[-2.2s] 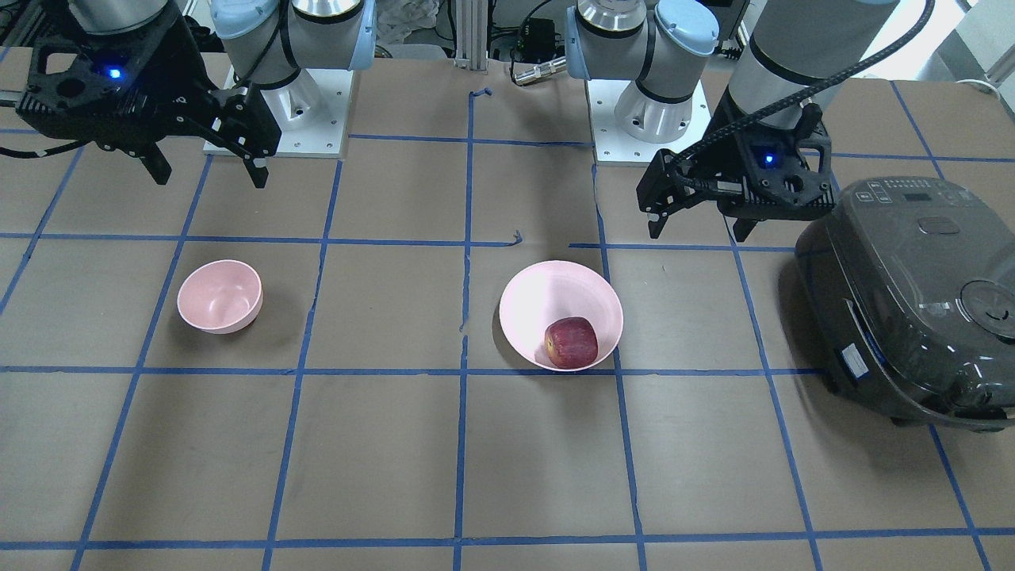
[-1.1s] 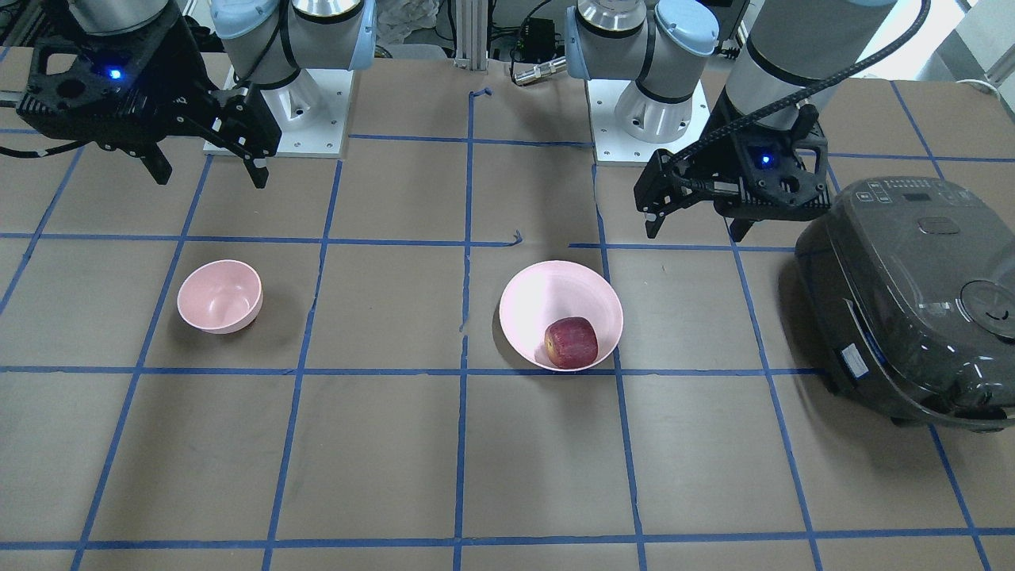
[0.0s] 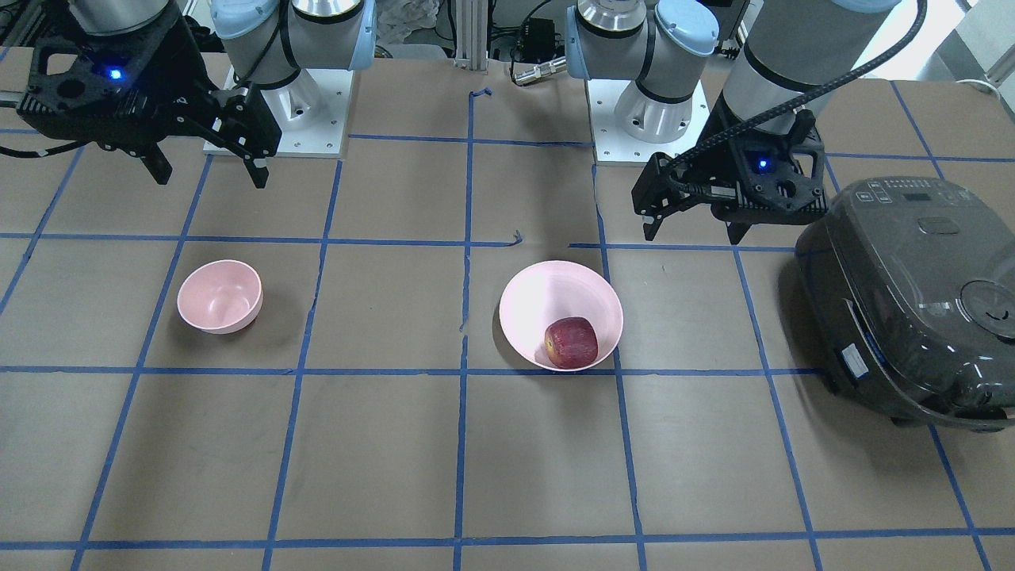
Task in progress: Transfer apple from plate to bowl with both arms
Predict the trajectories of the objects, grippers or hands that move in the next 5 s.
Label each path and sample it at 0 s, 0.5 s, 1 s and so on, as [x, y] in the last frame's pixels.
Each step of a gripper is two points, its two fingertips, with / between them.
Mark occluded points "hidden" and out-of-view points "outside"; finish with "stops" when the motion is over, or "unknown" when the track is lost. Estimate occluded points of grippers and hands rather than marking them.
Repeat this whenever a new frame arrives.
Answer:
red apple: [571, 341] [571, 341] [571, 341] [571, 341] [571, 341] [571, 341] [571, 341] [571, 341] [560, 329] [547, 316] [522, 295]
small pink bowl: [219, 297] [219, 297] [219, 297] [219, 297] [219, 297] [219, 297] [219, 297] [222, 297] [227, 303] [240, 309] [347, 306]
robot's left gripper: [727, 239]/[651, 236] [725, 238]/[649, 237] [708, 261]/[637, 268] [635, 300]/[577, 316] [610, 322]/[558, 339] [601, 332]/[549, 345] [588, 338]/[542, 349] [579, 340]/[541, 348] [582, 336]/[541, 342] [569, 314]/[522, 315] [546, 293]/[497, 291]
robot's right gripper: [260, 181]/[171, 178] [260, 181]/[172, 177] [260, 181]/[171, 177] [253, 183]/[164, 179] [177, 197]/[90, 190] [165, 254]/[96, 251] [199, 283]/[145, 282] [197, 296]/[185, 296] [192, 296]/[190, 296] [202, 308]/[199, 308] [307, 306]/[305, 307]

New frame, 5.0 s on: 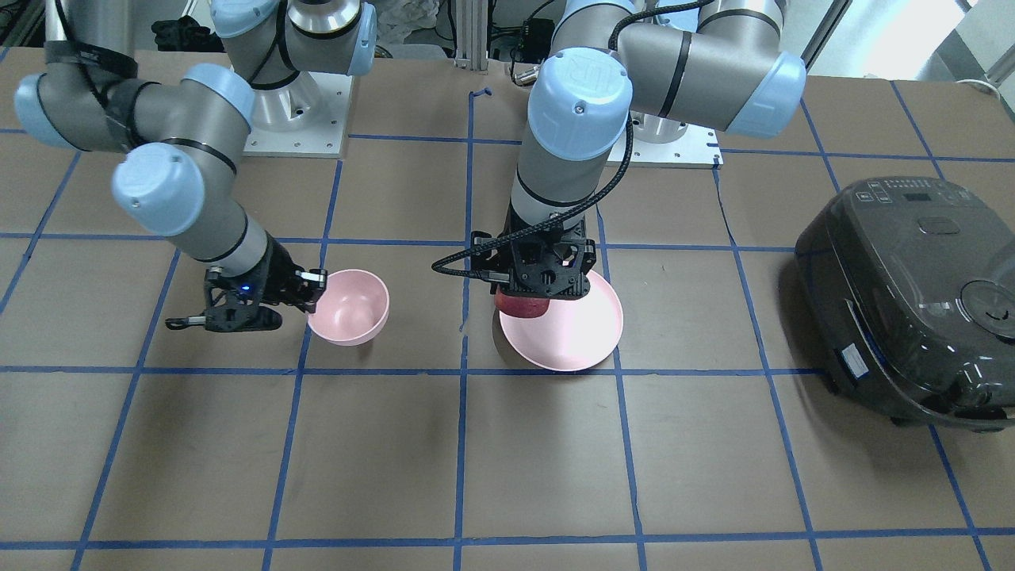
red apple: [522, 295] [507, 294] [464, 295] [421, 297] [400, 304] [387, 308] stops
small pink bowl: [347, 306] [378, 304] [384, 304] stops
robot's left gripper: [546, 293]/[497, 291] [533, 286]/[484, 287] [493, 284]/[445, 284] [436, 297]/[390, 296] [412, 298]/[369, 299] [412, 296]/[370, 298] [416, 300]/[358, 301] [439, 302]/[378, 300] [531, 296]/[466, 293] [649, 256]/[577, 258] [705, 236]/[627, 242]
robot's right gripper: [307, 306]/[305, 307] [352, 302]/[349, 303] [335, 302]/[295, 304] [244, 268]/[180, 261] [188, 179]/[109, 170] [201, 155]/[116, 148] [285, 175]/[200, 175] [283, 187]/[197, 185] [275, 197]/[191, 188] stops

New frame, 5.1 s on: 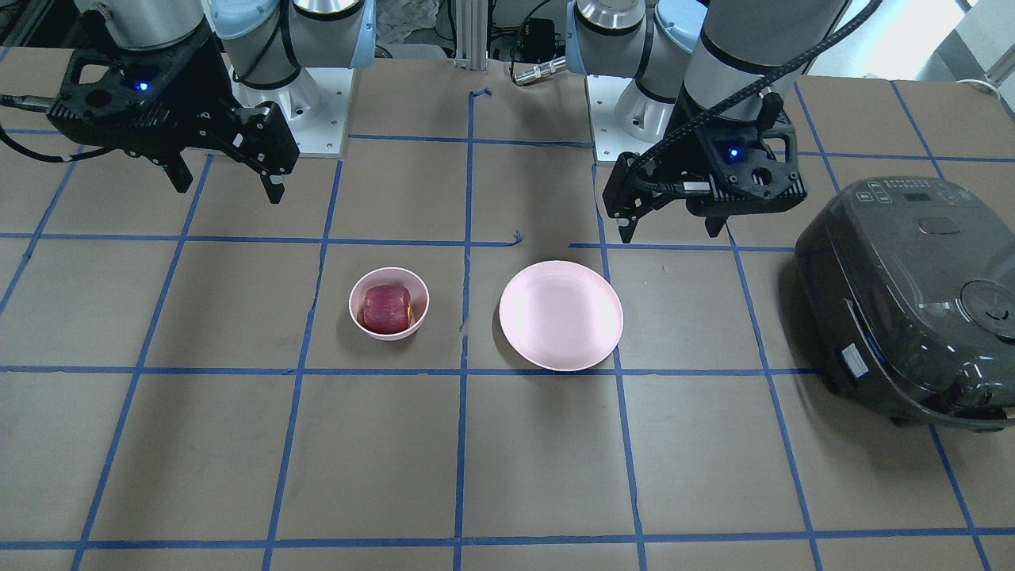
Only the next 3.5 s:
robot's left gripper: [706, 233]/[628, 239] [701, 218]/[625, 223] [706, 222]/[629, 227] [708, 223]/[632, 228] [714, 224]/[636, 227] [728, 227]/[651, 230] stops

